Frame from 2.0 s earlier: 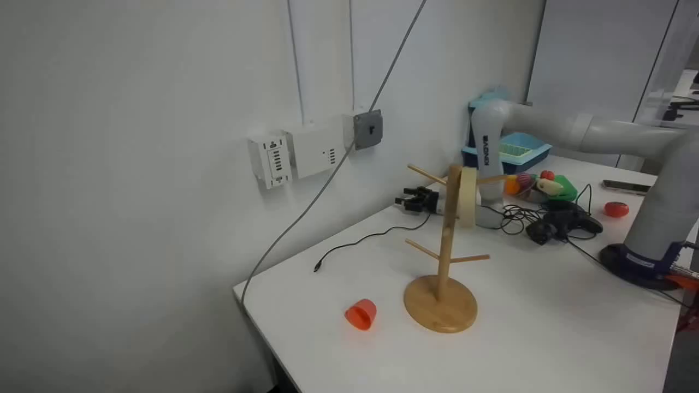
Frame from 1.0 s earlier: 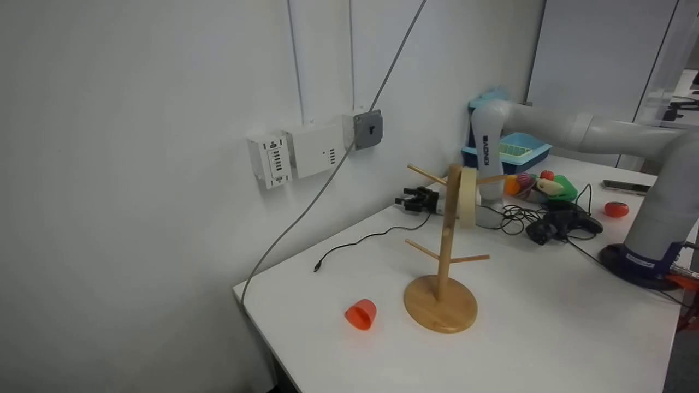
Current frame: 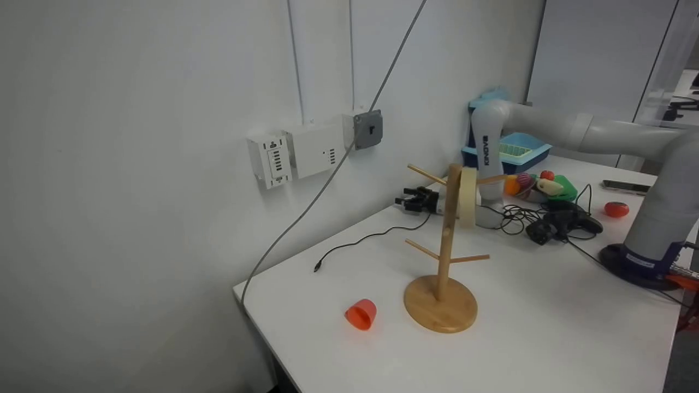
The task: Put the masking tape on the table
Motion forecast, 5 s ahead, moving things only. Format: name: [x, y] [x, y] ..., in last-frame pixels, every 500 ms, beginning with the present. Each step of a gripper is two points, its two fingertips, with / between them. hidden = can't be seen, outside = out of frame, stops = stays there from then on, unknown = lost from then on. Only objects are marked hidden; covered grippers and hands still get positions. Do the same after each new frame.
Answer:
gripper: outside [698, 104]/[684, 126] [657, 135]/[620, 155] [611, 152]/[561, 163] [598, 153]/[547, 161] [588, 176]/[534, 184] [553, 197]/[495, 200] [538, 183]/[480, 184] [537, 169]/[481, 168] [531, 168]/[475, 166] [518, 176]/[462, 172]

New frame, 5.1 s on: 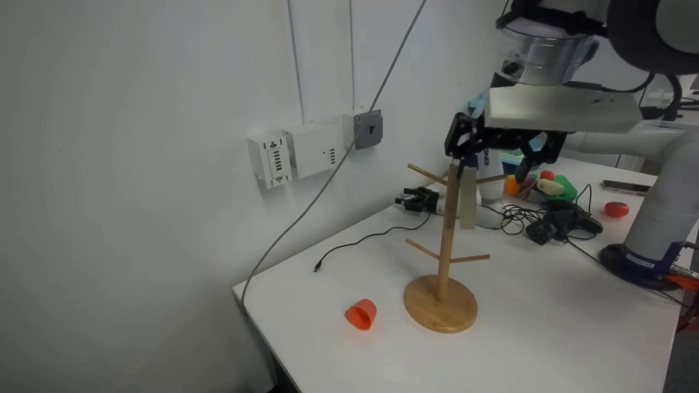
beige masking tape roll: [467, 198] [467, 198] [468, 197] [471, 196] [474, 194] [477, 188] [483, 182] [497, 182] [515, 186] [526, 188] [532, 189]
gripper: [516, 178]/[460, 174] [503, 192]/[449, 188] [502, 198]/[449, 196] [490, 203]/[457, 201] [480, 200]/[464, 200] [484, 191]/[468, 190] [490, 184]/[473, 183] [510, 185]/[493, 185] [533, 190]/[514, 190] [542, 189]/[522, 190] [547, 191]/[527, 190]

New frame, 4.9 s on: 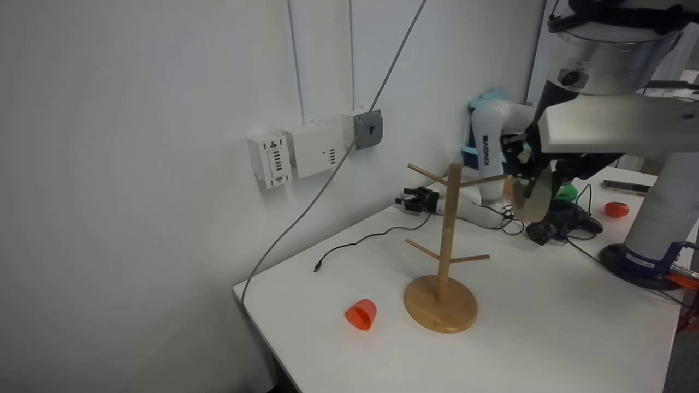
beige masking tape roll: [531, 189] [538, 191] [553, 205] [556, 214] [553, 217] [552, 221] [553, 225] [556, 228] [560, 227] stops
gripper: [546, 191]/[526, 190] [552, 194]/[531, 192] [568, 205]/[547, 204] [574, 217]/[551, 217] [573, 216]/[551, 217] [573, 218]/[551, 219] [573, 222]/[551, 223] [577, 228]/[555, 229] stops

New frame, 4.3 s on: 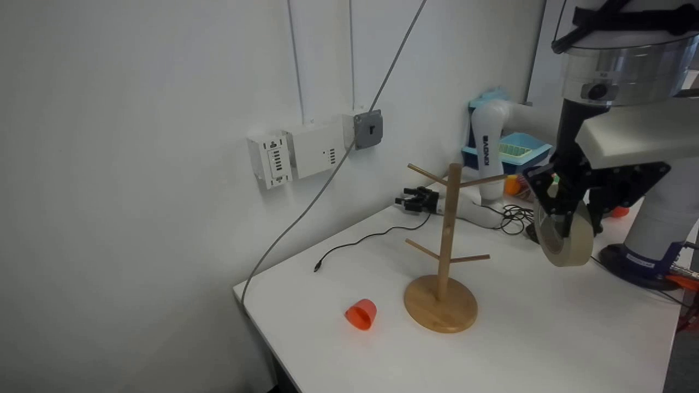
beige masking tape roll: [564, 227] [562, 229] [561, 230] [561, 231] [576, 240] [586, 259] [590, 274] [595, 286] [595, 284] [571, 272] [570, 278]
gripper: [585, 227]/[563, 229] [581, 225]/[559, 227] [580, 228]/[558, 230] [580, 230]/[558, 232] [596, 231]/[575, 233] [600, 262]/[581, 265] [600, 267]/[580, 270] [610, 281]/[591, 284] [613, 282]/[593, 285] [583, 267]/[564, 270] [563, 272]/[545, 275]

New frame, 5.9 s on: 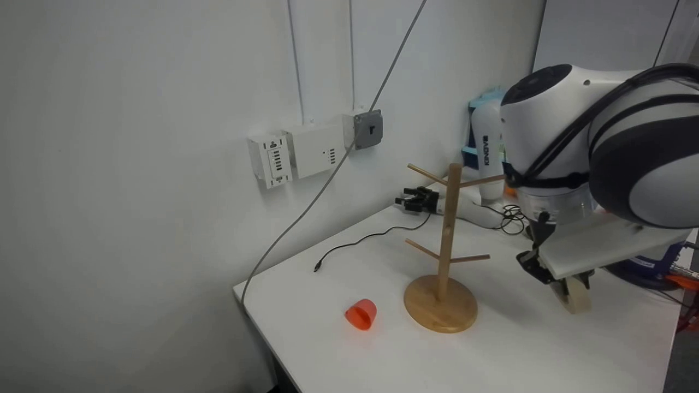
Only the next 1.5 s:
beige masking tape roll: [569, 289] [572, 324] stops
gripper: [580, 282]/[563, 287] [600, 275]/[560, 288] [608, 269]/[551, 287] [606, 267]/[550, 286]

